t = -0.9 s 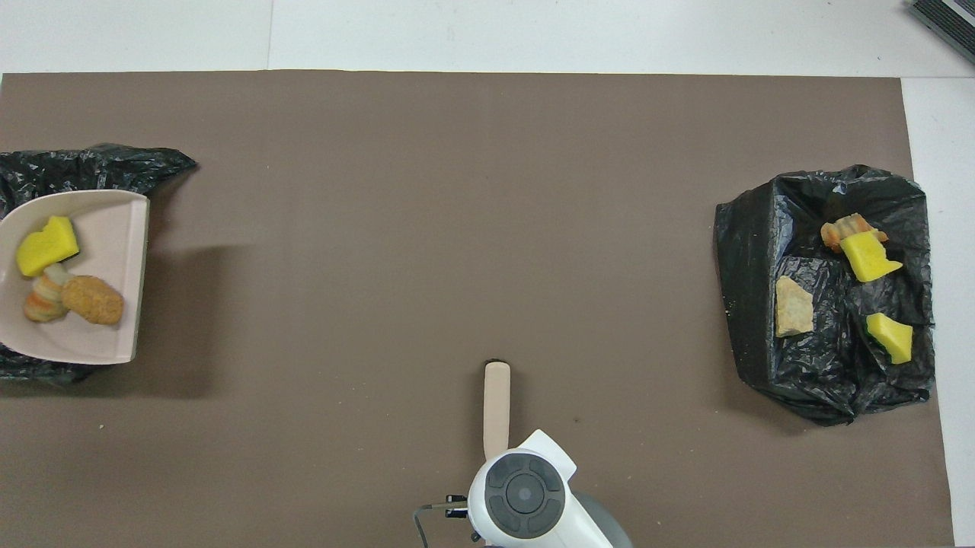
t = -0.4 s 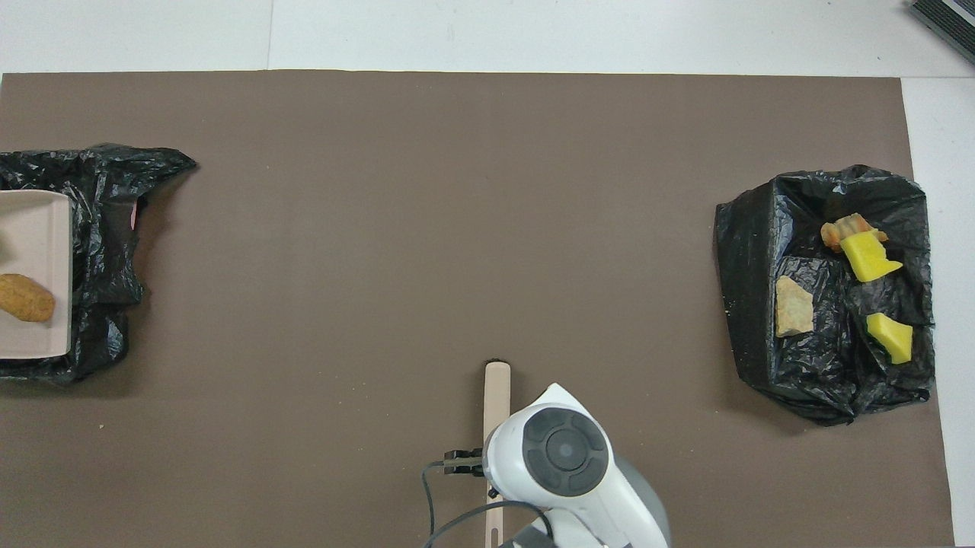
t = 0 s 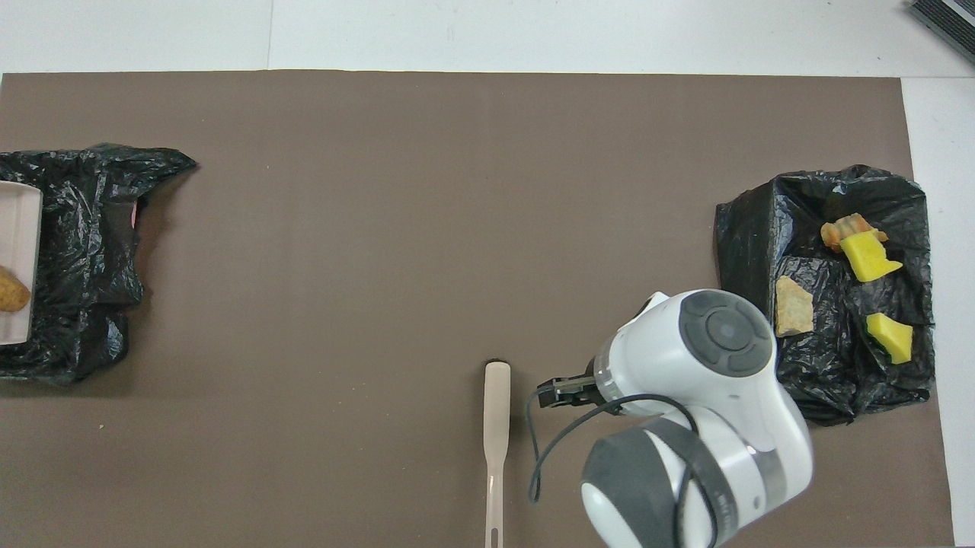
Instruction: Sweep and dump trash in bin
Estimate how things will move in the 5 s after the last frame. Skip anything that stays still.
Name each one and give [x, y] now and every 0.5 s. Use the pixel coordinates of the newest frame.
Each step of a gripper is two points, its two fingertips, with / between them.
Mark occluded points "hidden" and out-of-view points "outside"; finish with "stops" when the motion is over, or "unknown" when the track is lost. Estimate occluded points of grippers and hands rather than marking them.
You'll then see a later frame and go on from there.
beige dustpan: [14, 263] [5, 243] [2, 211] hidden hidden [3, 183] [36, 224] [175, 246] [295, 246] [395, 227] [461, 226]
striped pastry piece: hidden [11, 279] [27, 277] [31, 278] [32, 279] [32, 279] hidden hidden hidden [32, 279] [32, 279]
brown nugget: [8, 289] [49, 274] [58, 274] [61, 274] [62, 274] [62, 274] hidden hidden hidden [62, 274] [62, 274]
robot's left gripper: outside outside outside outside outside outside outside [97, 285]/[92, 261] [274, 307]/[259, 290] [410, 316]/[390, 308] [474, 328]/[455, 326]
robot's right gripper: [613, 392]/[552, 399] [747, 346]/[692, 364] [812, 332]/[755, 348] [790, 336]/[722, 348] [873, 289]/[788, 304] [969, 268]/[878, 276] outside/[886, 288] outside/[889, 288] [959, 282]/[871, 289] stops

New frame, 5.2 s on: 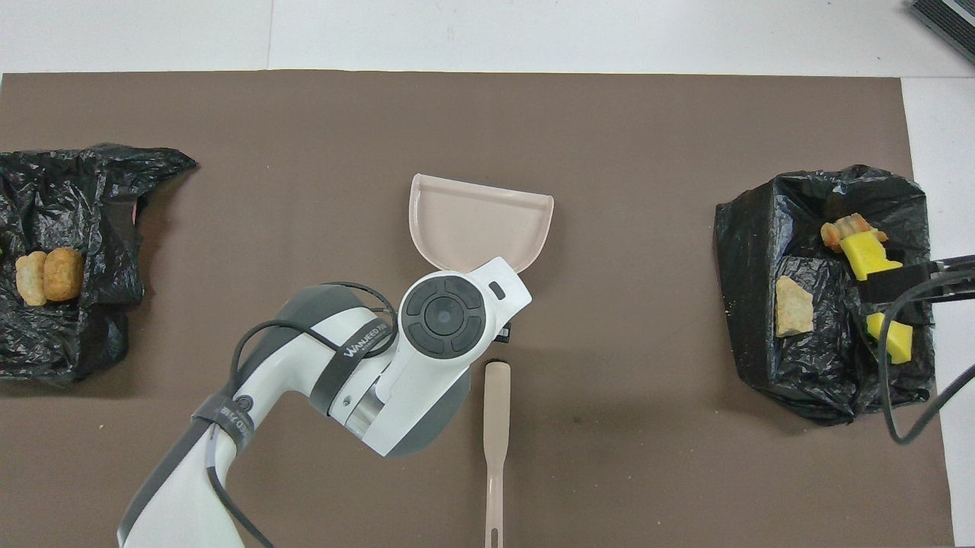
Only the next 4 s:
beige dustpan: [478, 231] [492, 238] [501, 241] stops
robot's left gripper: [497, 336]/[478, 334] [484, 294]/[430, 296] [397, 249]/[335, 256] [261, 228]/[194, 223] [143, 231]/[67, 224] [68, 246]/outside [63, 276]/outside [69, 277]/outside [78, 277]/outside

